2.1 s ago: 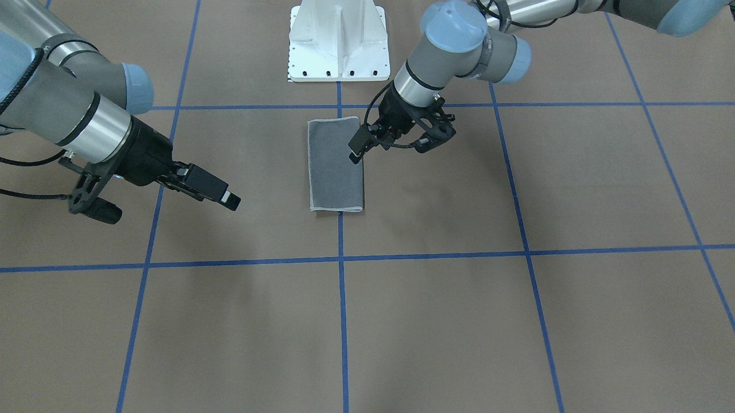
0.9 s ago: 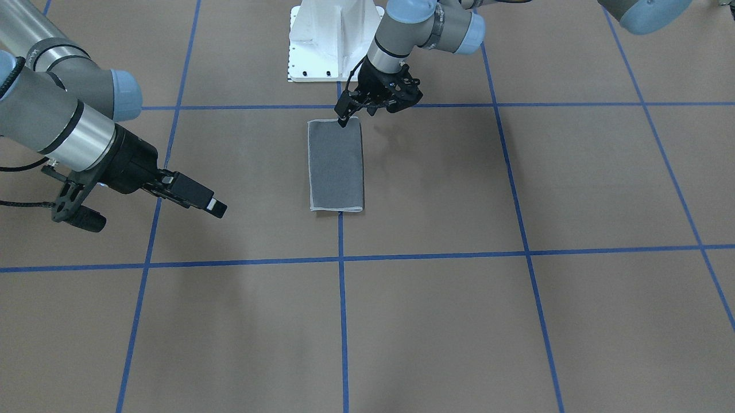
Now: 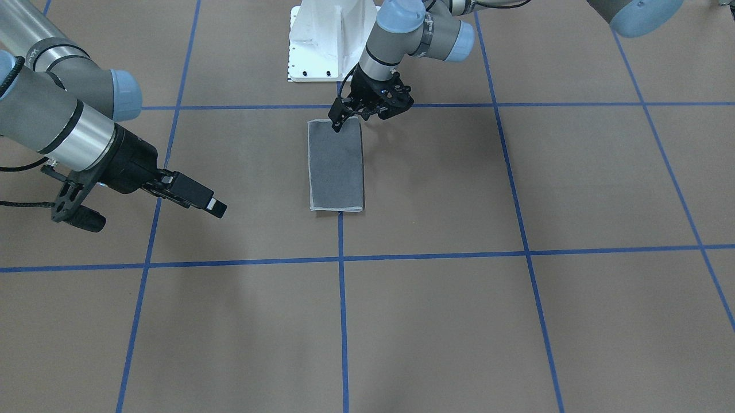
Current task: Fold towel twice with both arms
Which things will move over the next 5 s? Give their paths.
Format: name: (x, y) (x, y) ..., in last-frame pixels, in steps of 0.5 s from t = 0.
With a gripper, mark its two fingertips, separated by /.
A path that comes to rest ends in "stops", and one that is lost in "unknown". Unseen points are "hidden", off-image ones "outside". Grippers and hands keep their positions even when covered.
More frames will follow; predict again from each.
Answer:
grey towel with pink inner side: (335, 165) (335, 165) (335, 165) (335, 165) (335, 165) (335, 165) (335, 165) (335, 164) (336, 168) (337, 174) (337, 180)
robot's left gripper: (362, 120)/(335, 130) (359, 121)/(334, 130) (359, 123)/(335, 132) (358, 124)/(336, 133) (353, 126)/(338, 131) (350, 125)/(338, 129) (345, 120)/(333, 124) (342, 119)/(333, 122) (335, 118)/(335, 118) (336, 124)/(335, 124) (339, 147)/(338, 147)
robot's right gripper: (224, 213)/(193, 204) (222, 213)/(192, 205) (222, 213)/(192, 205) (222, 213)/(192, 205) (221, 214)/(191, 206) (219, 215)/(189, 207) (216, 216)/(186, 208) (215, 216)/(185, 208) (214, 217)/(184, 209) stops

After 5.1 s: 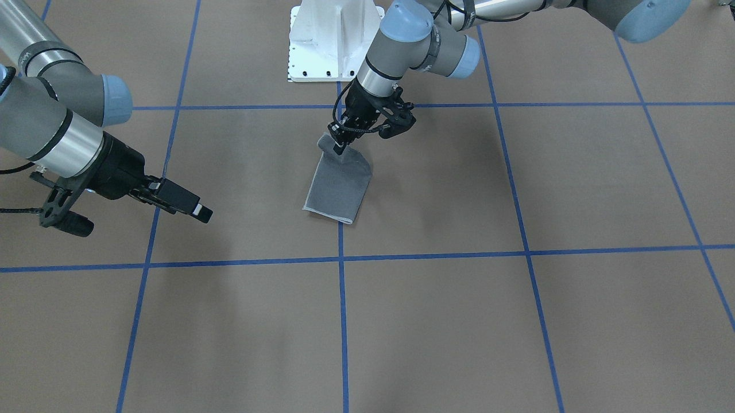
robot's left gripper: (337, 153)/(337, 153) (335, 175)/(334, 175) (334, 187)/(333, 187) (332, 192)/(332, 192) (336, 198)/(336, 199) (332, 204)/(331, 204) (344, 205)/(325, 213) (370, 222)/(345, 238) (405, 238)/(380, 256) (428, 245)/(403, 265) (435, 249)/(410, 269)
robot's right gripper: (209, 218)/(179, 210) (209, 220)/(178, 213) (208, 222)/(177, 215) (208, 222)/(177, 215) (207, 224)/(176, 217) (206, 226)/(175, 218) (204, 226)/(172, 219) (229, 212)/(196, 209) (281, 190)/(246, 194) (314, 177)/(280, 190) (314, 185)/(283, 200)

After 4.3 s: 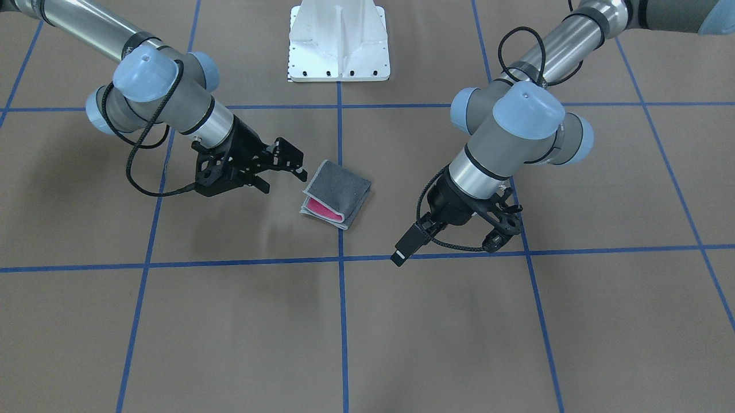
robot's left gripper: (420, 242)/(395, 261) (434, 248)/(408, 268) (437, 250)/(412, 270) (443, 252)/(417, 271) (444, 252)/(419, 271) stops
robot's right gripper: (304, 180)/(269, 191) (314, 183)/(282, 197) (316, 186)/(288, 200) (324, 191)/(306, 200) (321, 192)/(308, 199) (317, 195)/(303, 202) (319, 192)/(305, 199) (315, 192)/(314, 193) (313, 196)/(312, 197) (308, 203)/(307, 203) (311, 207)/(301, 211)

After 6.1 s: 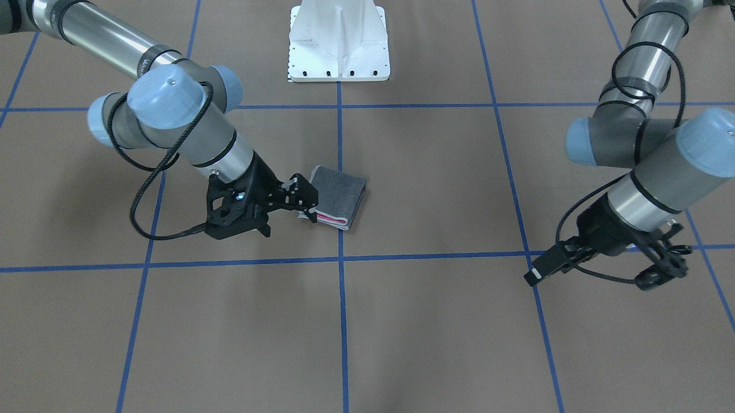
robot's left gripper: (558, 270)/(527, 281) (706, 277)/(662, 278) outside outside outside outside outside outside stops
robot's right gripper: (314, 220)/(272, 233) (176, 261)/(124, 275) outside outside outside outside outside outside outside stops

